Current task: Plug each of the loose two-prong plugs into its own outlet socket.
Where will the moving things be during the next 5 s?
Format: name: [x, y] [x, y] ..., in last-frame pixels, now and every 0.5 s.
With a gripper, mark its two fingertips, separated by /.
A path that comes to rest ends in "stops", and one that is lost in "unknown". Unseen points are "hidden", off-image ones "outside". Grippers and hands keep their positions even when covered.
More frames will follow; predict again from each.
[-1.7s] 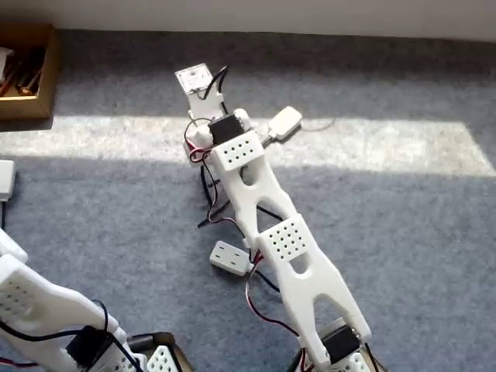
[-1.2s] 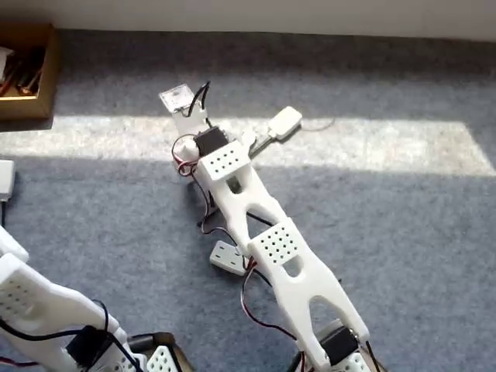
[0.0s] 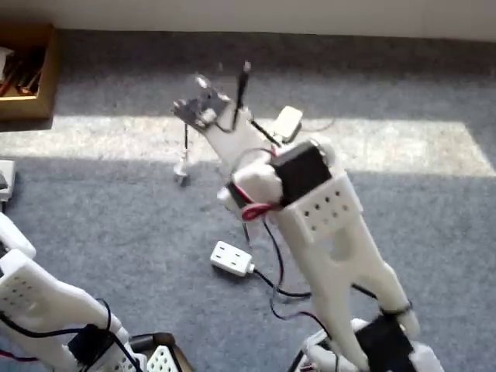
white two-prong plug with black cord: [181, 169] [183, 168] [185, 167] hidden hidden [185, 174] [191, 174] [254, 206] [305, 239] [325, 257] [325, 253]
left gripper: [0, 191]/[8, 188] [0, 193]/[11, 190] [0, 194]/[11, 191] [0, 193]/[8, 190] [0, 193]/[8, 190] [0, 193]/[10, 190] [0, 193]/[9, 190] [0, 193]/[14, 190] [9, 183]/[44, 181] [23, 166]/[87, 166] [25, 158]/[95, 158]
right gripper: [250, 200]/[262, 192] [225, 181]/[239, 174] [198, 166]/[216, 158] [190, 167]/[208, 161] [183, 170]/[200, 166] [181, 173]/[192, 171] [188, 174]/[197, 171] [250, 207]/[259, 202] [301, 239]/[310, 234] [321, 257]/[329, 252] [320, 252]/[329, 247]

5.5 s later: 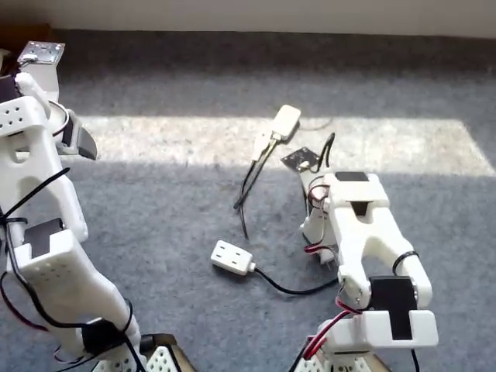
white two-prong plug with black cord: [326, 254] [314, 256] [311, 256] [309, 252] [310, 253] [292, 226] hidden hidden hidden hidden hidden
left gripper: [25, 158]/[95, 158] [25, 158]/[95, 158] [25, 158]/[95, 158] [25, 158]/[95, 158] [23, 159]/[91, 159] [20, 135]/[77, 132] [22, 84]/[85, 57] [56, 116]/[144, 126] [81, 182]/[177, 204] [105, 175]/[197, 188] [125, 177]/[212, 195]
right gripper: [322, 253]/[330, 249] [309, 255]/[318, 251] [306, 255]/[315, 250] [305, 252]/[313, 247] [305, 253]/[314, 248] [288, 225]/[297, 221] [268, 170]/[278, 166] [246, 108]/[256, 104] [236, 87]/[246, 83] [217, 155]/[227, 150] [238, 179]/[248, 174]

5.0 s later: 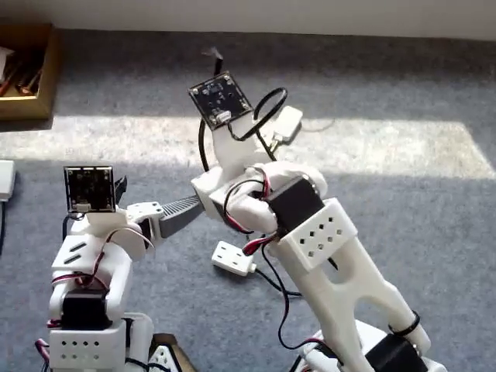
white two-prong plug with black cord: hidden hidden hidden hidden hidden [257, 212] [245, 230] [242, 245] [242, 254] [245, 256] [248, 257]
white two-outlet socket block: [232, 259] [232, 259] [232, 259] [232, 259] [232, 259] [232, 259] [232, 259] [232, 260] [233, 261] [236, 261] [241, 264]
left gripper: [125, 177]/[212, 195] [134, 184]/[218, 202] [164, 192]/[243, 226] [162, 188]/[237, 227] [161, 184]/[232, 227] [144, 189]/[225, 215] [89, 192]/[171, 185] [85, 193]/[166, 183] stops
right gripper: [238, 179]/[248, 174] [249, 200]/[259, 195] [256, 179]/[266, 175] [252, 198]/[262, 193] [248, 217]/[258, 212] [252, 211]/[261, 208] [241, 227]/[250, 226] [239, 240]/[247, 240] [239, 248]/[247, 249] [242, 250]/[251, 251] [245, 251]/[253, 252]

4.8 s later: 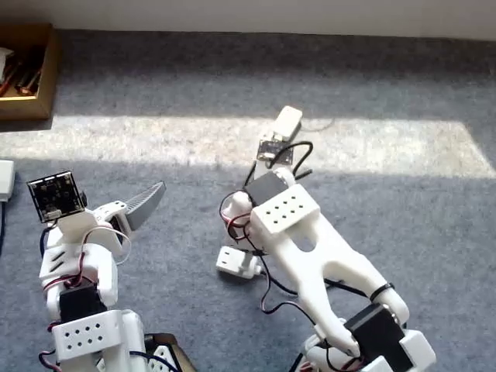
white two-prong plug with black cord: [247, 257] [250, 257] [257, 250] hidden hidden hidden hidden hidden hidden hidden [264, 235]
left gripper: [83, 194]/[164, 182] [85, 194]/[165, 183] [85, 194]/[165, 183] [99, 196]/[180, 201] [113, 198]/[196, 219] [128, 197]/[213, 229] [141, 191]/[222, 223] [154, 193]/[229, 230] [161, 193]/[233, 231] [136, 185]/[212, 207] [92, 186]/[175, 186]
right gripper: [244, 250]/[253, 252] [246, 250]/[255, 252] [254, 244]/[263, 246] [250, 216]/[259, 216] [246, 187]/[256, 186] [234, 173]/[244, 169] [232, 196]/[242, 191] [242, 206]/[252, 201] [246, 210]/[256, 205] [251, 222]/[260, 217] [256, 236]/[265, 233]

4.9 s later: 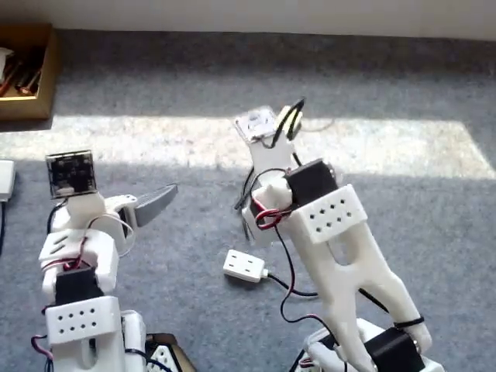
white two-outlet socket block: [244, 266] [244, 266] [244, 266] [244, 266] [244, 266] [244, 266] [244, 266] [240, 263] [254, 269] stops
left gripper: [93, 184]/[177, 185] [83, 196]/[164, 184] [76, 199]/[156, 181] [76, 199]/[156, 181] [76, 199]/[156, 181] [76, 199]/[156, 181] [76, 199]/[156, 181] [76, 199]/[156, 181] [77, 199]/[156, 182] [89, 196]/[170, 189] [152, 211]/[225, 252]
right gripper: [260, 234]/[269, 230] [243, 248]/[252, 247] [239, 256]/[248, 256] [238, 257]/[247, 258] [237, 258]/[246, 260] [238, 258]/[246, 260] [236, 258]/[245, 260] [232, 257]/[241, 258] [243, 253]/[252, 255] [241, 228]/[251, 229] [244, 189]/[254, 185]

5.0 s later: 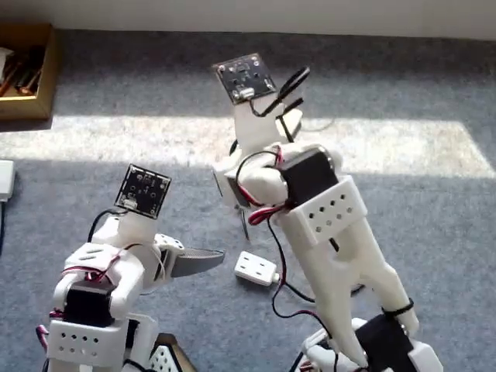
left gripper: [152, 212]/[225, 253] [155, 199]/[226, 234] [140, 197]/[212, 222] [119, 201]/[197, 214] [97, 212]/[177, 213] [93, 215]/[175, 216] [95, 215]/[176, 216] [96, 215]/[176, 216] [96, 215]/[177, 216] [107, 208]/[189, 219] [126, 196]/[211, 222]
right gripper: [246, 188]/[257, 184] [218, 206]/[229, 200] [220, 216]/[236, 208] [237, 209]/[257, 202] [236, 218]/[255, 217] [236, 221]/[253, 228] [236, 222]/[252, 231] [236, 223]/[252, 230] [237, 226]/[249, 231] [239, 217]/[249, 220] [243, 200]/[253, 200]

